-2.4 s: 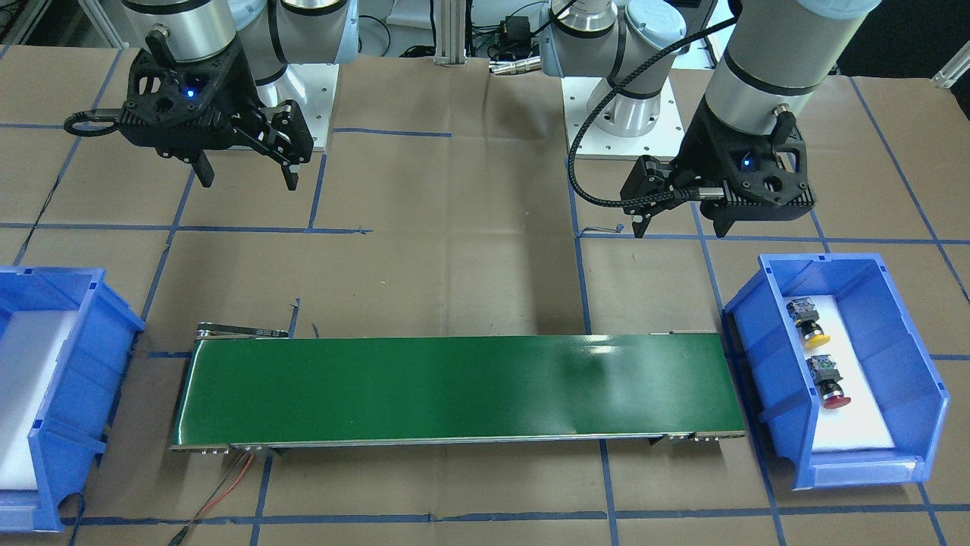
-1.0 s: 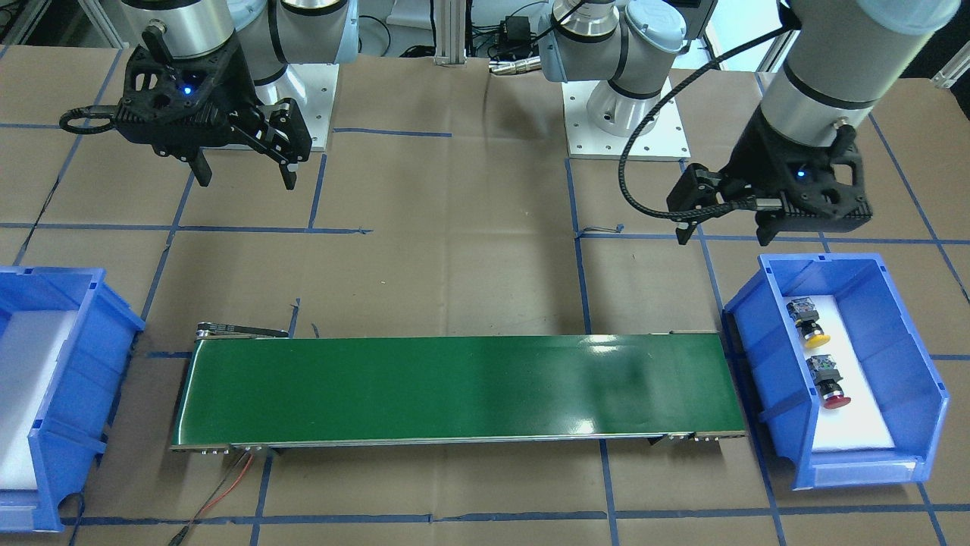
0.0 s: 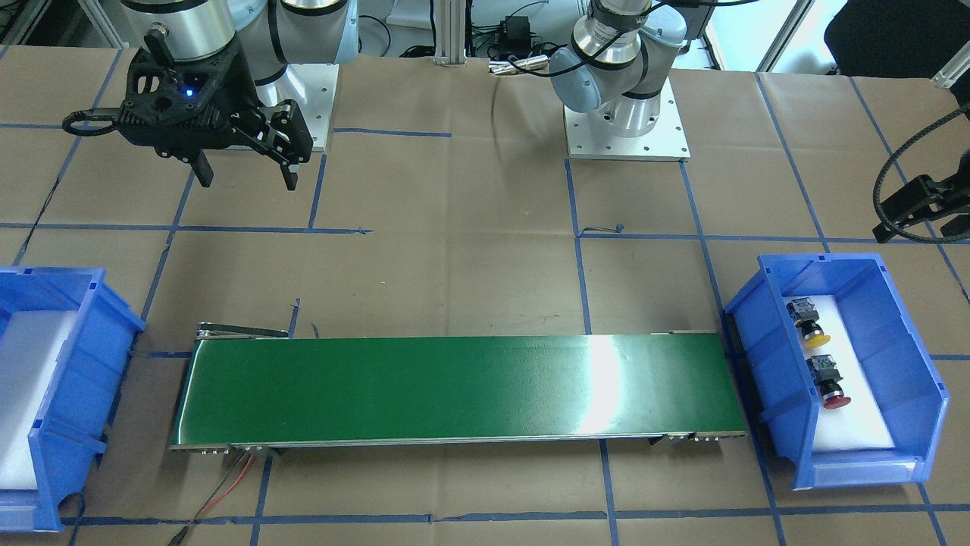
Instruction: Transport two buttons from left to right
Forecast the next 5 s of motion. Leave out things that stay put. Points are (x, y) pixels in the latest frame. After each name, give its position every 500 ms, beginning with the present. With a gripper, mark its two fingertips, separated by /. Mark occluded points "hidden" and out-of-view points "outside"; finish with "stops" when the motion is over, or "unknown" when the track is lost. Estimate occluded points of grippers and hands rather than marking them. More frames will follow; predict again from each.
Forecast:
yellow push button: (808, 322) (808, 322) (808, 322) (808, 322) (808, 322) (809, 322) (810, 322) (811, 323) (831, 318) (879, 305) (827, 326)
robot's left gripper: (941, 237)/(878, 238) (924, 242)/(867, 243) (890, 261)/(834, 259) (872, 280)/(817, 278) (855, 298)/(802, 295) (835, 311)/(785, 309) (824, 315)/(775, 313) (817, 319)/(784, 319) (831, 320)/(808, 320) (877, 299)/(852, 298) (905, 285)/(879, 284)

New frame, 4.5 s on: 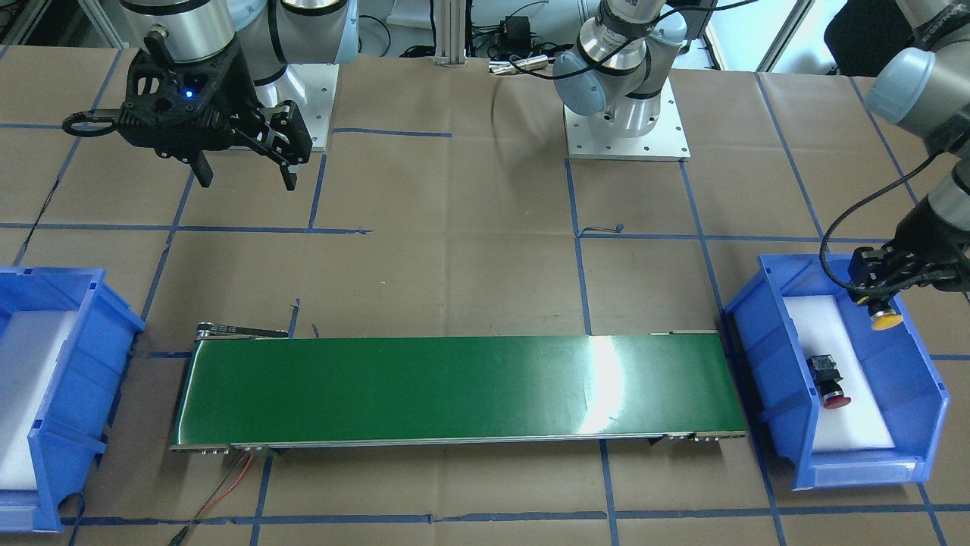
yellow push button: (879, 305) (827, 326) (774, 347) (720, 369) (661, 396) (648, 394) (635, 393) (619, 391) (603, 390) (587, 391) (571, 391)
robot's left gripper: (877, 298)/(853, 298) (905, 285)/(879, 284) (842, 318)/(813, 317) (720, 357)/(692, 356) (668, 384)/(642, 381) (661, 382)/(634, 380) (694, 376)/(633, 373) (730, 337)/(661, 332) (811, 333)/(739, 329) (915, 321)/(847, 318) (943, 307)/(879, 304)

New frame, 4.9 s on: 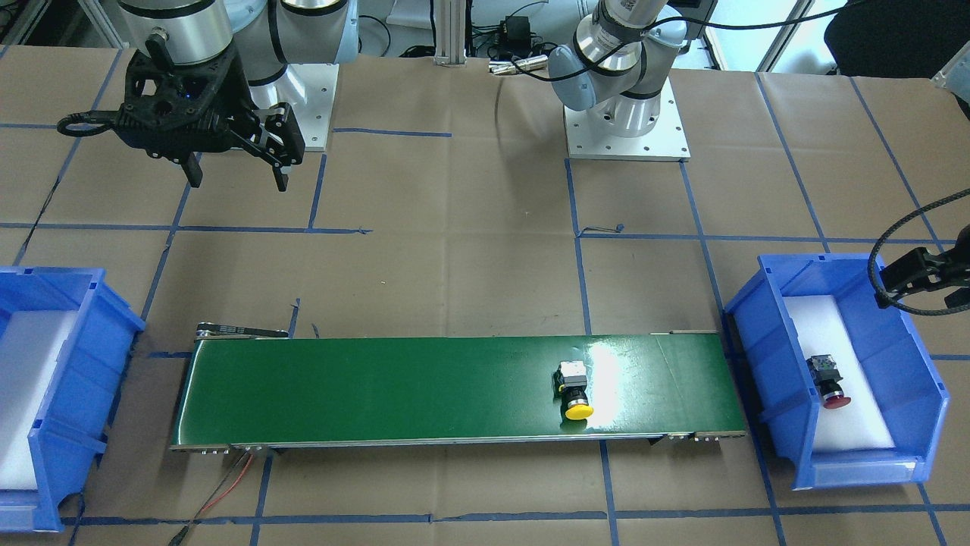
yellow push button: (573, 391) (558, 391) (542, 391) (527, 392) (511, 393) (496, 393) (480, 393) (465, 393) (450, 393) (435, 393) (420, 393)
red push button: (828, 381) (828, 381) (828, 381) (828, 381) (828, 381) (834, 380) (848, 380) (855, 375) (845, 359) (835, 343) (794, 352)
robot's left gripper: (945, 307)/(880, 304) (923, 327)/(861, 325) (892, 356)/(835, 355) (872, 374)/(816, 373) (864, 383)/(809, 382) (854, 384)/(807, 383) (845, 385)/(821, 385) (873, 374)/(847, 373) (900, 333)/(872, 332) (864, 332)/(835, 331) (764, 348)/(735, 346)
robot's right gripper: (281, 187)/(203, 183) (281, 187)/(203, 183) (282, 190)/(204, 186) (283, 192)/(206, 188) (283, 191)/(205, 188) (283, 191)/(205, 187) (283, 191)/(205, 187) (283, 191)/(205, 187) (283, 191)/(205, 187) (294, 207)/(219, 204) (313, 256)/(243, 255)

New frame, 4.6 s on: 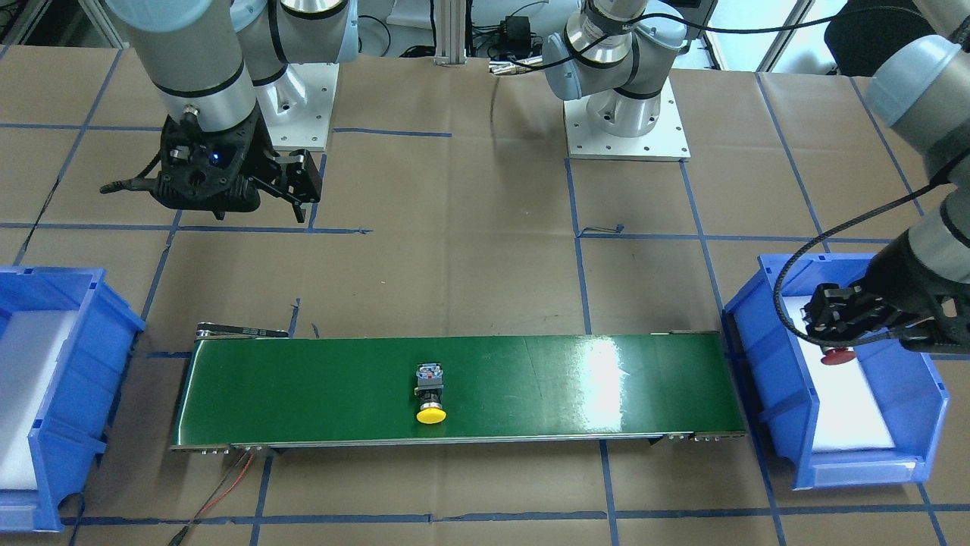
yellow push button: (430, 393) (415, 393) (400, 394) (385, 394) (369, 394) (354, 395) (339, 396) (324, 396) (309, 396) (263, 393) (134, 383)
red push button: (832, 338) (778, 358) (724, 377) (679, 393) (667, 394) (651, 393) (636, 393) (621, 393) (606, 394) (591, 395) (576, 395)
robot's left gripper: (838, 337)/(808, 335) (748, 355)/(719, 353) (705, 385)/(678, 382) (693, 393)/(666, 390) (710, 387)/(663, 387) (746, 330)/(680, 330) (724, 260)/(655, 258) (710, 228)/(641, 226) (723, 231)/(653, 232) stops
robot's right gripper: (300, 219)/(227, 216) (326, 266)/(259, 266) (345, 308)/(281, 311) (340, 318)/(276, 321) (330, 324)/(266, 326) (330, 339)/(266, 341) (332, 378)/(269, 380) (337, 387)/(276, 387) (339, 387)/(281, 388) (306, 379)/(279, 380) (227, 372)/(195, 372)

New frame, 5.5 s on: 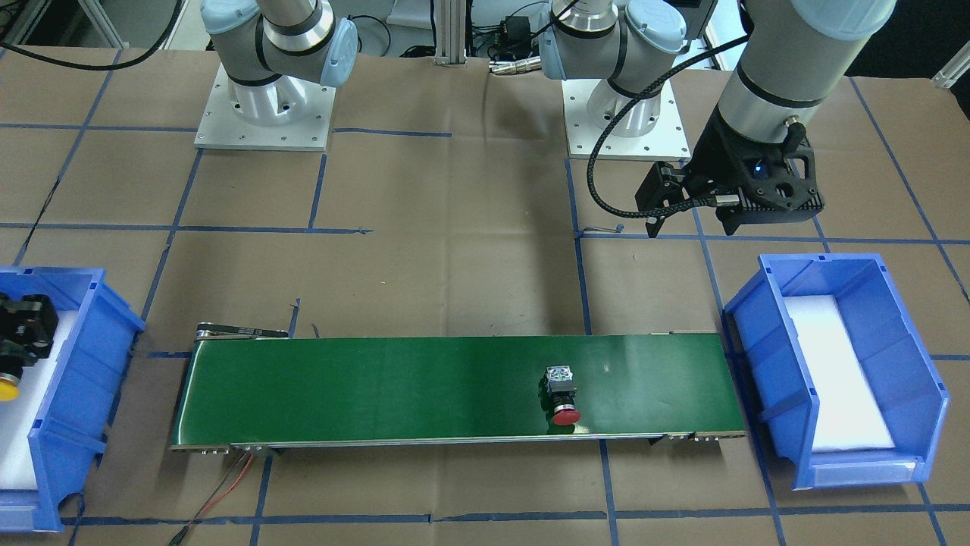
yellow push button: (9, 373) hidden hidden (39, 349) (39, 353) stops
red push button: (561, 396) (545, 396) (529, 396) (513, 396) (498, 396) (483, 397) (467, 397) (451, 397) (434, 398) (417, 399) (401, 399)
robot's right gripper: (47, 349)/(9, 351) outside (23, 339)/outside (62, 335)/(34, 337) (69, 338)/(42, 340) (65, 350)/(13, 353) (34, 341)/outside (21, 299)/outside (137, 292)/(58, 286) (244, 288)/(167, 282) (282, 296)/(209, 292)

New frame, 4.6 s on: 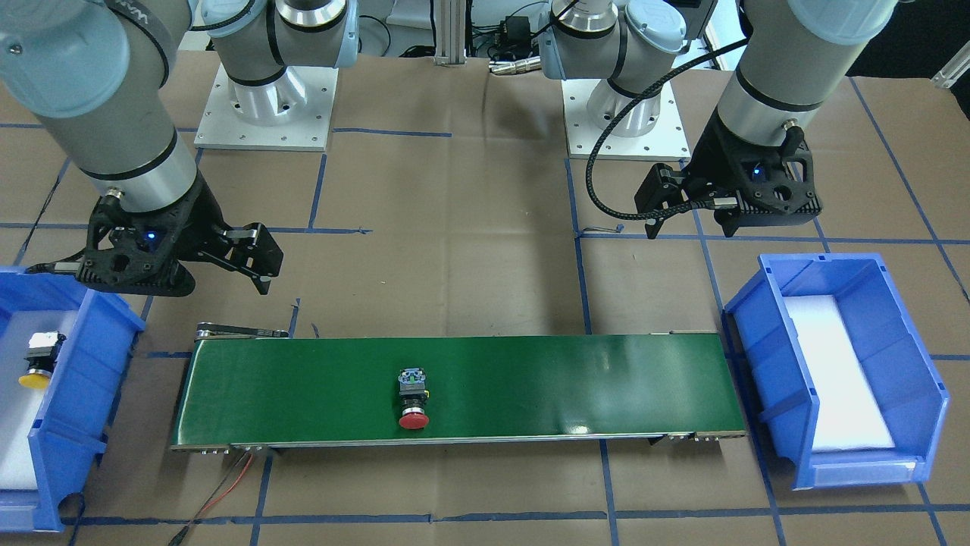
red push button: (412, 399) (396, 399) (380, 399) (364, 400) (348, 401) (331, 402) (312, 394) (290, 381) (128, 356) hidden hidden
robot's right gripper: (261, 288)/(186, 282) (291, 299)/(219, 297) (309, 325)/(241, 323) (342, 364)/(280, 360) (353, 373)/(294, 369) (358, 381)/(300, 377) (352, 396)/(301, 393) (312, 375)/(282, 373) (178, 342)/(142, 341) outside outside

